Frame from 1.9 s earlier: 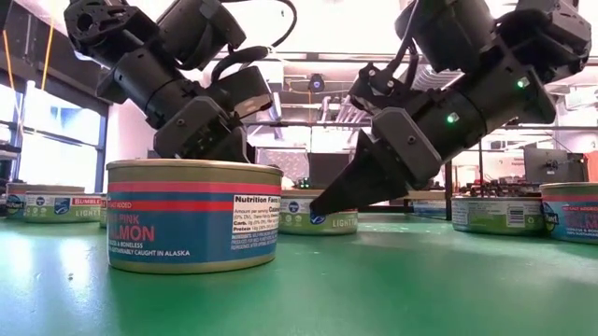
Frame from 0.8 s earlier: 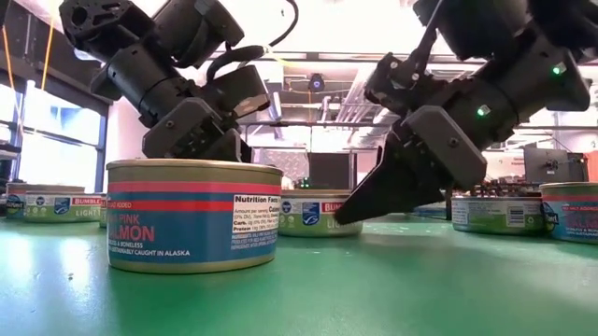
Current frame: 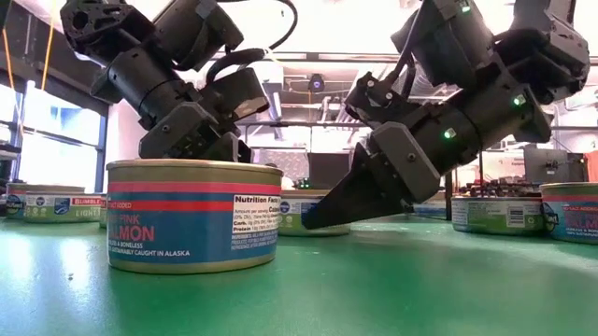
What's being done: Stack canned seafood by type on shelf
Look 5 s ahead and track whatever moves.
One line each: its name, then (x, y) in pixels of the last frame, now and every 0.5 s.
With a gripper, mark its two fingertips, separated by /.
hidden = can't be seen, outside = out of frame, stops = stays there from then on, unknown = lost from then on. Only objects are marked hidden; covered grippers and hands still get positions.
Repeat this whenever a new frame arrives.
green Bumble Bee tuna can: (310, 213) (319, 211) (329, 210) (322, 209) stops
robot's left gripper: (278, 213)/(274, 217) (269, 217)/(264, 222) (241, 217)/(237, 226) (242, 210)/(239, 220) (256, 201)/(256, 208) (278, 207)/(283, 213) (285, 219)/(290, 227) (284, 221)/(285, 231) (277, 226)/(277, 238) (284, 223)/(283, 234) (284, 223)/(283, 234)
robot's right gripper: (300, 223)/(312, 217) (324, 219)/(337, 213) (339, 139)/(358, 142) (352, 151)/(359, 149) (376, 197)/(378, 196) (338, 213)/(338, 206) (313, 222)/(322, 215) (326, 221)/(335, 217) (342, 221)/(346, 222) (324, 223)/(329, 219) (317, 216)/(332, 222)

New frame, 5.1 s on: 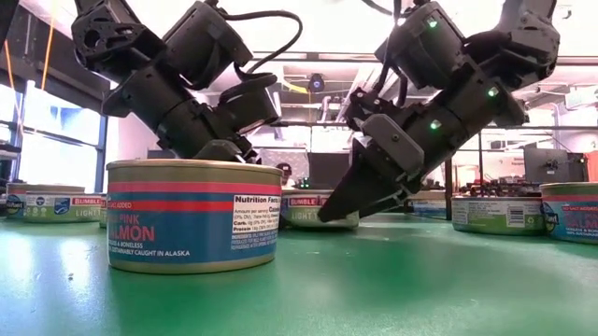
green Bumble Bee tuna can: (320, 209) (331, 211) (337, 212) (328, 212) (328, 212) (331, 213) (332, 214) (331, 214) (331, 214) (327, 213) (322, 212)
robot's left gripper: (282, 225)/(281, 235) (275, 231)/(274, 242) (274, 231)/(272, 243) (275, 231)/(273, 242) (275, 231)/(273, 242) (275, 231)/(273, 243) (283, 227)/(282, 236) (289, 225)/(287, 231) (278, 227)/(276, 234) (288, 214)/(287, 218) (288, 218)/(287, 222)
robot's right gripper: (323, 217)/(336, 222) (344, 210)/(359, 199) (349, 232)/(356, 226) (334, 222)/(347, 226) (335, 217)/(345, 212) (355, 222)/(367, 210) (341, 224)/(358, 215) (320, 221)/(336, 214) (348, 229)/(360, 226) (334, 210)/(353, 208) (314, 217)/(334, 214)

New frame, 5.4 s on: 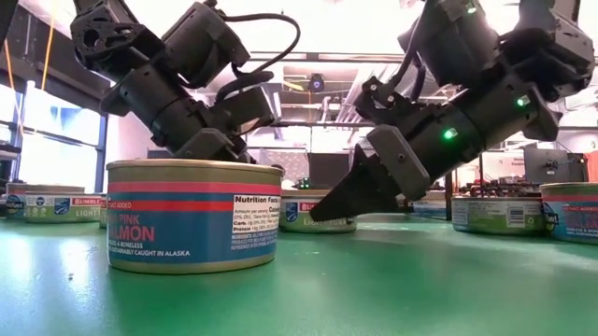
green Bumble Bee tuna can: (318, 211) (315, 207) (310, 197) (321, 205) (330, 173) (338, 141) (345, 153) (351, 166) (358, 178) (352, 178) (352, 179)
robot's left gripper: (283, 222)/(283, 226) (284, 222)/(283, 226) (283, 223)/(282, 227) (269, 217)/(267, 222) (241, 175)/(240, 177) (235, 111)/(235, 109) (233, 112)/(232, 110) (233, 112)/(233, 110) (242, 106)/(243, 103) (312, 117)/(315, 114) (344, 162)/(344, 162)
robot's right gripper: (309, 219)/(326, 213) (304, 216)/(317, 205) (302, 213)/(314, 203) (330, 234)/(336, 223) (329, 139)/(345, 148) (328, 145)/(354, 146) (342, 177)/(368, 173) (345, 181)/(371, 176) (349, 182)/(373, 180) (347, 182)/(365, 177) (348, 183)/(365, 177)

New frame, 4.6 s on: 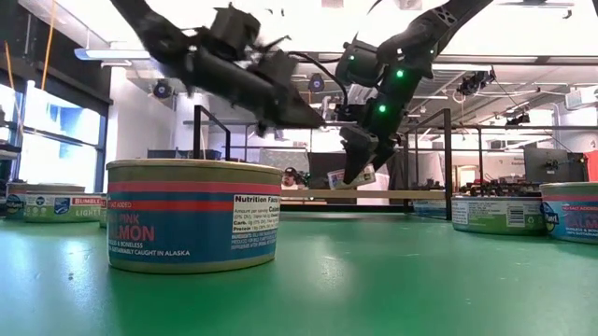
green Bumble Bee tuna can: (351, 177) (352, 179) (351, 181) (349, 181) (349, 181) (349, 181) (372, 182) (381, 182) (384, 182) (388, 182) (391, 183)
black-framed wooden shelf: (322, 168) (322, 168) (322, 168) (322, 168) (322, 168) (322, 168) (322, 168) (326, 168) (331, 168) (336, 168) (339, 168)
robot's left gripper: (323, 127)/(325, 125) (345, 169)/(345, 169) (337, 180)/(337, 180) (340, 173)/(340, 173) (311, 126)/(311, 126) (218, 93)/(218, 93) (181, 120)/(181, 120) (186, 115)/(186, 115) stops
robot's right gripper: (346, 181)/(364, 176) (351, 185)/(367, 178) (357, 189)/(369, 182) (360, 160)/(375, 153) (346, 147)/(357, 145) (346, 174)/(347, 174) (372, 180)/(372, 180) (374, 163)/(374, 163) (376, 171)/(376, 171) (390, 175)/(390, 175) (379, 167)/(379, 167)

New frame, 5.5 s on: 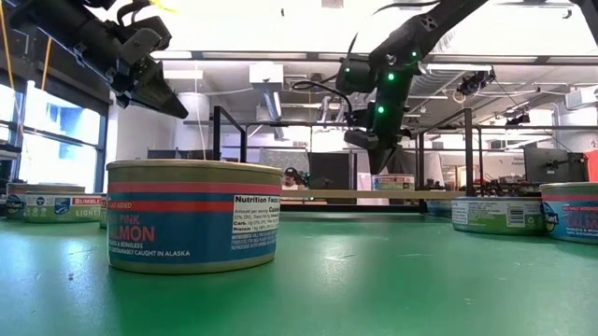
robot's left gripper: (186, 115)/(186, 115) (186, 115)/(186, 115) (185, 116)/(185, 116) (185, 116)/(185, 116) (185, 116)/(185, 116) (185, 116)/(185, 116) (185, 116)/(185, 116) (189, 112)/(189, 112) (189, 112)/(189, 112) (215, 55)/(215, 55) outside
robot's right gripper: (374, 177)/(374, 177) (384, 177)/(385, 177) (376, 170)/(376, 170) (372, 168)/(372, 168) (351, 156)/(351, 156) (329, 131)/(329, 131) (334, 137)/(334, 137) (281, 95)/(281, 96) (367, 4)/(364, 22) (438, 61)/(440, 76) (351, 18)/(332, 88)

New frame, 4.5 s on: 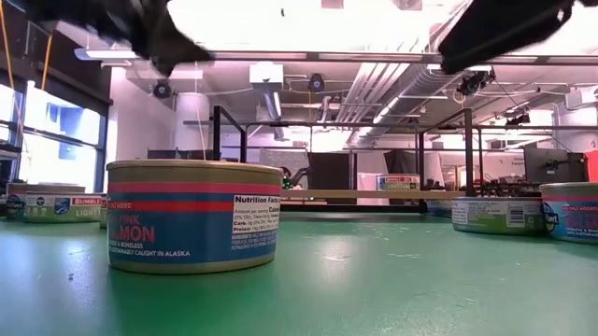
blue Wild Planet salmon can: (193, 216) (193, 216) (193, 216) (208, 214) (222, 213) (236, 212) (241, 214) (235, 208) (215, 204) (206, 215) (204, 216)
robot's left gripper: (215, 55)/(215, 55) outside outside (109, 159)/(109, 159) (187, 173)/(187, 173) (210, 112)/(210, 112) (185, 184)/(185, 184) (254, 218)/(254, 218) (227, 119)/(227, 119) (121, 133)/(121, 133) (169, 181)/(169, 181)
robot's right gripper: (438, 61)/(440, 76) (351, 18)/(332, 88) (323, 25)/(270, 94) (337, 180)/(320, 192) (263, 197)/(267, 191) (257, 201)/(268, 197) (259, 202)/(273, 201) (227, 208)/(250, 213) (297, 246)/(314, 229) (290, 257)/(290, 247) (229, 173)/(243, 190)

